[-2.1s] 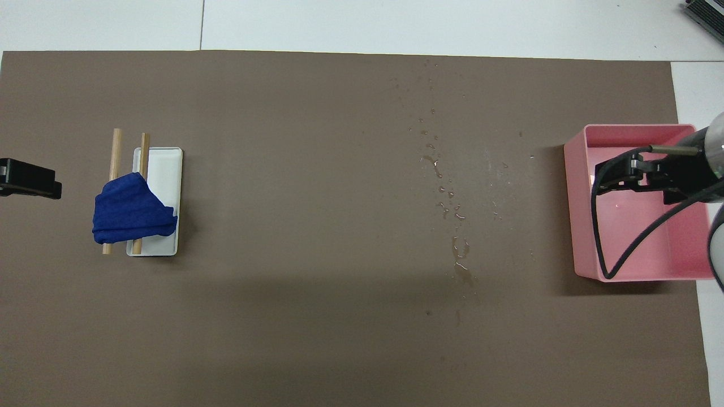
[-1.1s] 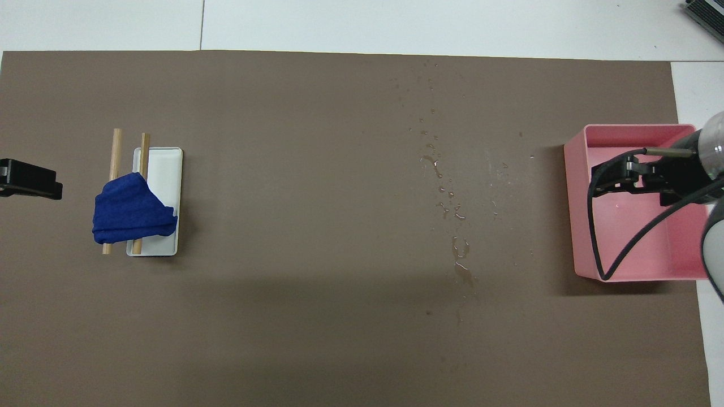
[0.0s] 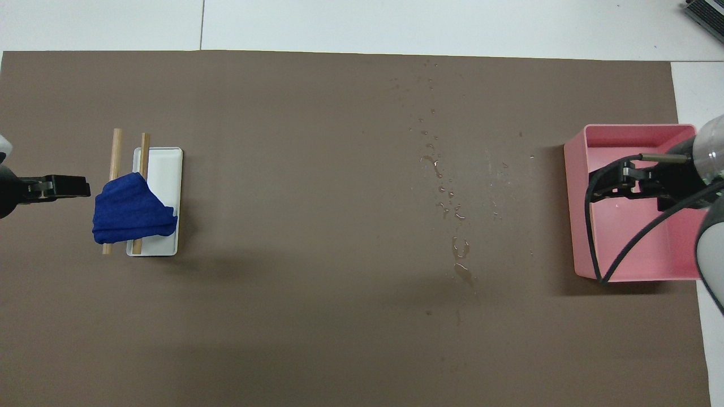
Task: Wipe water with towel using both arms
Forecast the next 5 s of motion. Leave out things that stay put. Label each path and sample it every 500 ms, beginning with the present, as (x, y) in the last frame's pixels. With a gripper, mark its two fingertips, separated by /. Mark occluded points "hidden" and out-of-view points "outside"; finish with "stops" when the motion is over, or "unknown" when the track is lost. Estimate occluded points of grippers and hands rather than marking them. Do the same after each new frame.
blue towel: (132, 211) (132, 211) (132, 211) (132, 211) (132, 211) (132, 212) (132, 214) (132, 215) (128, 215) (121, 216) (156, 224)
robot's left gripper: (86, 187)/(30, 194) (134, 180)/(84, 186) (161, 184)/(112, 185) (157, 176)/(109, 176) (159, 181)/(113, 181) (152, 182)/(123, 182) (141, 182)/(132, 182) (128, 188)/(125, 189) (98, 189)/(95, 190) (88, 196)/(85, 197) (131, 202)/(128, 204)
robot's right gripper: (659, 204)/(594, 195) (658, 201)/(594, 193) (658, 201)/(593, 193) (658, 201)/(593, 193) (656, 202)/(592, 194) (656, 204)/(592, 196) (656, 203)/(592, 195) (656, 203)/(592, 195) (656, 203)/(592, 194) (650, 191)/(587, 181) (564, 200)/(509, 174)

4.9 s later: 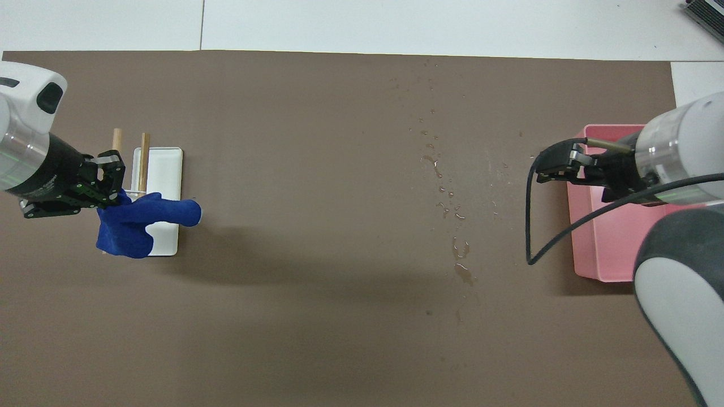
blue towel: (140, 222) (204, 231) (263, 223) (309, 202) (340, 203) (369, 202) (378, 182) (402, 162) (415, 127) (421, 107) (426, 111)
robot's left gripper: (122, 202)/(119, 203) (163, 201)/(161, 203) (227, 197)/(226, 200) (285, 182)/(285, 186) (357, 184)/(357, 188) (359, 178)/(360, 182) (346, 168)/(346, 172) (255, 114)/(261, 172) (145, 116)/(135, 184) (80, 157)/(47, 209) (53, 199)/outside
robot's right gripper: (589, 196)/(531, 176) (520, 203)/(477, 161) (434, 204)/(412, 144) (396, 217)/(382, 156) (363, 221)/(352, 163) (353, 207)/(348, 182) (361, 184)/(360, 178) (393, 165)/(392, 160) (422, 118)/(421, 114) (424, 79)/(422, 76) (430, 110)/(428, 108)

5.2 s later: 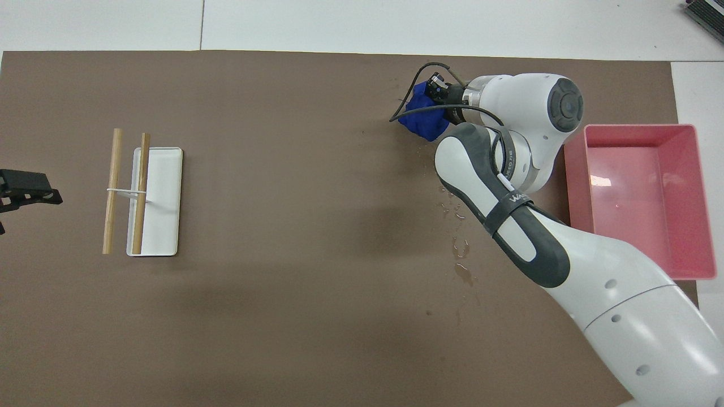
blue towel: (427, 113) (428, 125) (437, 169) (446, 214) (454, 265) (474, 292) (545, 278) (631, 233) (654, 230) (637, 241) (627, 242)
robot's left gripper: (53, 200)/outside (68, 200)/(9, 209) (84, 208)/(29, 216) (114, 207)/(62, 212) (110, 208)/(59, 207) (109, 204)/(58, 201) (116, 203)/(64, 198) (114, 199)/(62, 195) (114, 198)/(62, 194) (114, 197)/(62, 192) (112, 193)/(59, 188)
robot's right gripper: (430, 122)/(428, 120) (433, 143)/(431, 141) (439, 173)/(437, 170) (452, 236)/(450, 234) (463, 291)/(460, 289) (481, 312)/(478, 310) (559, 270)/(555, 267) (656, 224)/(651, 222) (685, 224)/(681, 223) (655, 240)/(651, 239) (668, 234)/(639, 228)

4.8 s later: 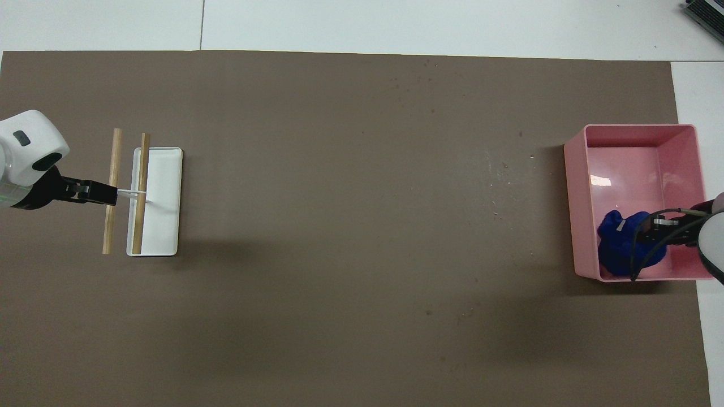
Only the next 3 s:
robot's left gripper: (114, 196)/(62, 191) (99, 193)/(43, 188) (72, 192)/(10, 187) (70, 193)/(7, 188) (70, 194)/(8, 189) (77, 194)/(16, 190) (78, 194)/(18, 190)
robot's right gripper: (658, 241)/(642, 237) (684, 216)/(636, 209) (667, 196)/(610, 188) (648, 190)/(586, 179) (682, 189)/(617, 178) (678, 192)/(613, 182) (676, 197)/(611, 190)

